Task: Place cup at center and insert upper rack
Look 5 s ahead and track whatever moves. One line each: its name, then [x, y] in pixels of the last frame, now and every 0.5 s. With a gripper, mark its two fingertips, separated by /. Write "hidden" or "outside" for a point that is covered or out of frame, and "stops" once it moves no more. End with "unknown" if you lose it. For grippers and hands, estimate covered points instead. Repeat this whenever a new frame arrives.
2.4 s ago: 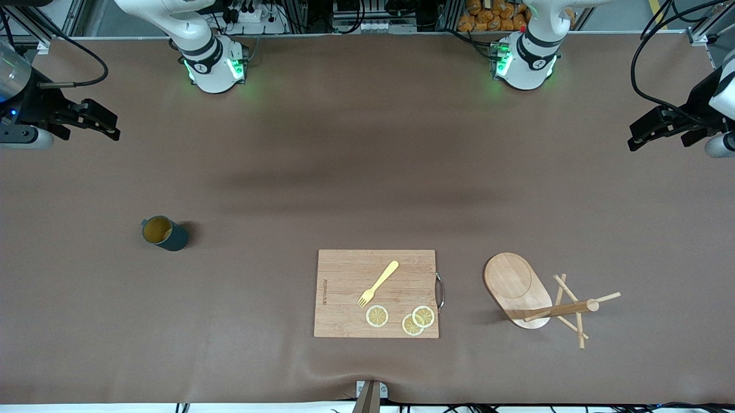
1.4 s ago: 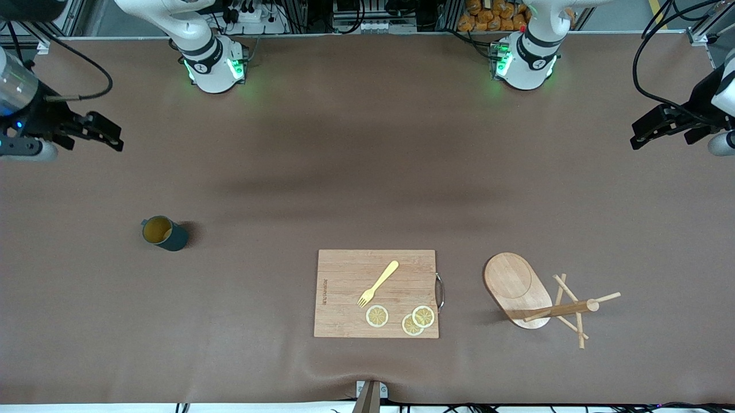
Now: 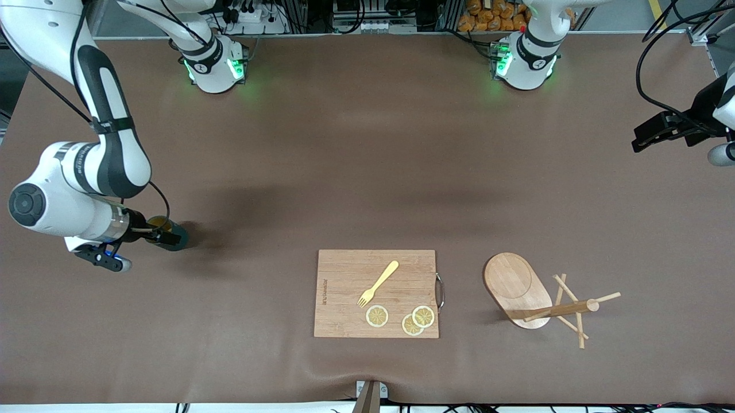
dark teal cup: [164, 233] [164, 233] [164, 233] [164, 234] [165, 233] [186, 218] [248, 194] [319, 173] [345, 170] stops
robot's right gripper: [148, 229]/[176, 239] [157, 232]/[185, 245] [153, 236]/[180, 248] [164, 239]/[175, 244] [170, 240]/[171, 241] [180, 224]/[181, 224] [268, 191]/[269, 192] [335, 169]/[336, 170] [352, 171]/[353, 172] [354, 174]/[355, 174] [353, 173]/[357, 178]

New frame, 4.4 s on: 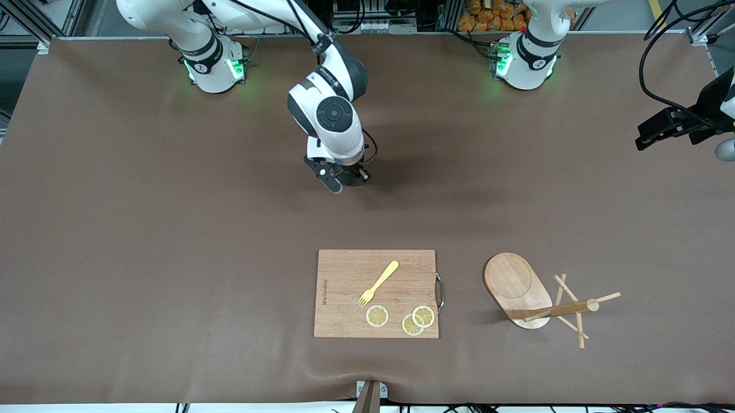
dark teal cup: [348, 170] [349, 172] [349, 172] [349, 172] [350, 171] [361, 163] [372, 156] [379, 153] stops
robot's left gripper: [639, 147]/[689, 141] [637, 150]/[686, 145] [638, 151]/[687, 145] [632, 152]/[681, 147] [622, 165]/[669, 160] [619, 167]/[667, 163] [615, 174]/[662, 170] stops
robot's right gripper: [354, 172]/[354, 173] [353, 173]/[357, 177] [348, 166]/[364, 182] [346, 163]/[367, 183] [354, 170]/[361, 177] [362, 171]/[362, 172] [382, 156]/[382, 157] [386, 154]/[389, 157] [382, 150]/[402, 165] [357, 153]/[384, 171] [305, 167]/[338, 182]

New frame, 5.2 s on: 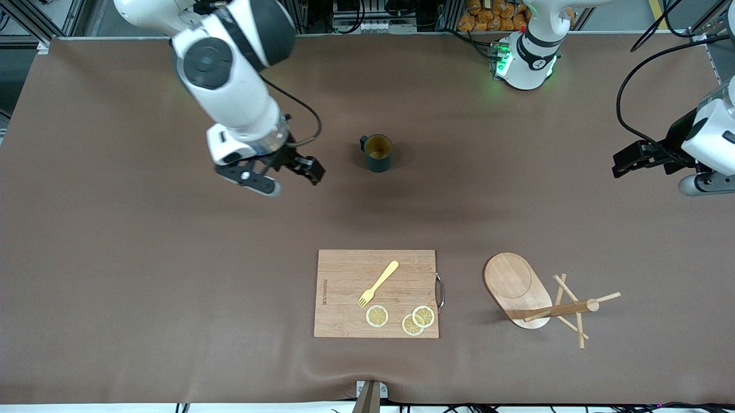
robot's left gripper: [616, 174]/[663, 170] [634, 172]/[682, 167] [649, 165]/[697, 159] [642, 166]/[689, 160] [600, 166]/[645, 154] [545, 159]/[589, 146] [506, 154]/[550, 140] [432, 141]/[469, 120] [380, 132]/[411, 110] [358, 142]/[388, 124] [350, 136]/[375, 116]
robot's right gripper: [281, 169]/[315, 181] [197, 168]/[237, 174] [131, 154]/[175, 155] [66, 139]/[111, 138] [70, 135]/[114, 133] [52, 123]/[97, 124] [45, 122]/[89, 124] stops

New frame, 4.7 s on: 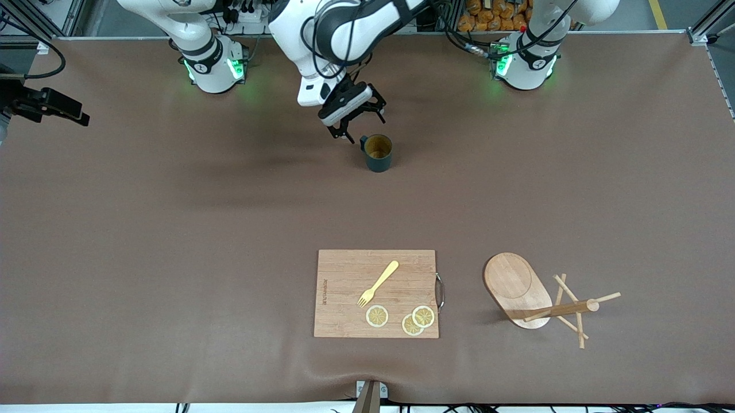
dark teal cup: [378, 153] [378, 153] [378, 153] [378, 153] [378, 153] [377, 154] [376, 159] [382, 164] [402, 170] [421, 176] [449, 177]
robot's left gripper: [354, 140]/[383, 121] [348, 134]/[373, 115] [352, 138]/[373, 118] [355, 145]/[374, 127] [359, 147]/[374, 132] [363, 148]/[374, 137] [364, 149]/[369, 145] [360, 155]/[364, 150] [367, 163]/[371, 158] [395, 168]/[399, 160] [423, 165]/[427, 157]
robot's right gripper: [44, 118]/[87, 121] [46, 119]/[89, 122] [48, 119]/[92, 122] [53, 122]/[97, 124] [58, 122]/[103, 124] [63, 122]/[107, 125] [67, 122]/[112, 125] [71, 122]/[116, 125] [72, 123]/[117, 126] stops

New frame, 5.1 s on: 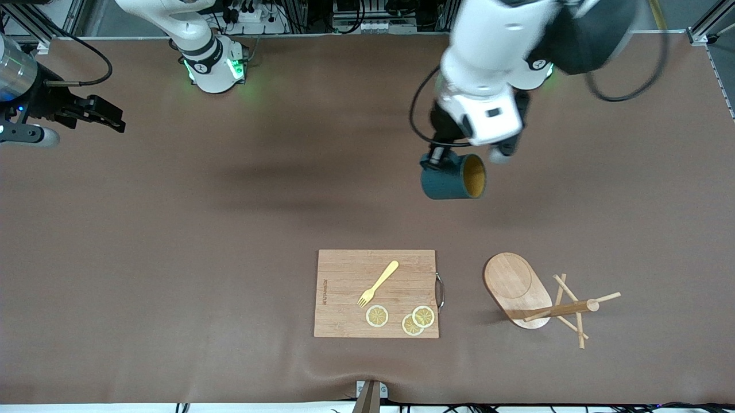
dark teal cup: [452, 177] [477, 180] [519, 199] [550, 213] [548, 230] [550, 238] [558, 238] [562, 239] [557, 244] [555, 251] [557, 258]
robot's left gripper: [429, 165]/[432, 157] [459, 166]/[462, 157] [509, 186]/[509, 176] [551, 200]/[549, 189] [556, 218]/[553, 207] [563, 228]/[559, 216] [569, 230]/[566, 218] [579, 229]/[577, 218] [576, 235]/[574, 225] [577, 242]/[575, 232] [577, 247]/[574, 238]

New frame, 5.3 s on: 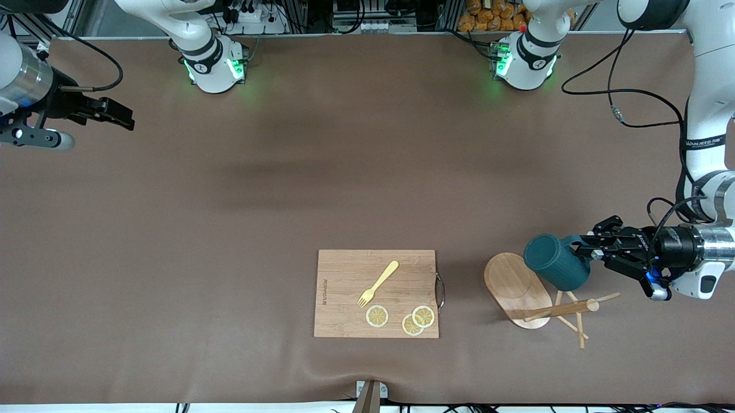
dark teal cup: [557, 262] [556, 264] [555, 267] [551, 269] [550, 271] [552, 275] [554, 279] [556, 284] [557, 285] [554, 287] [552, 289]
robot's left gripper: [578, 249]/[574, 241] [577, 253]/[573, 244] [576, 254]/[572, 246] [571, 256]/[568, 249] [570, 259]/[566, 251] [570, 264]/[566, 256] [571, 267]/[567, 259] [576, 272]/[571, 264] [576, 273]/[571, 265] [573, 276]/[569, 268] [579, 286]/[567, 265]

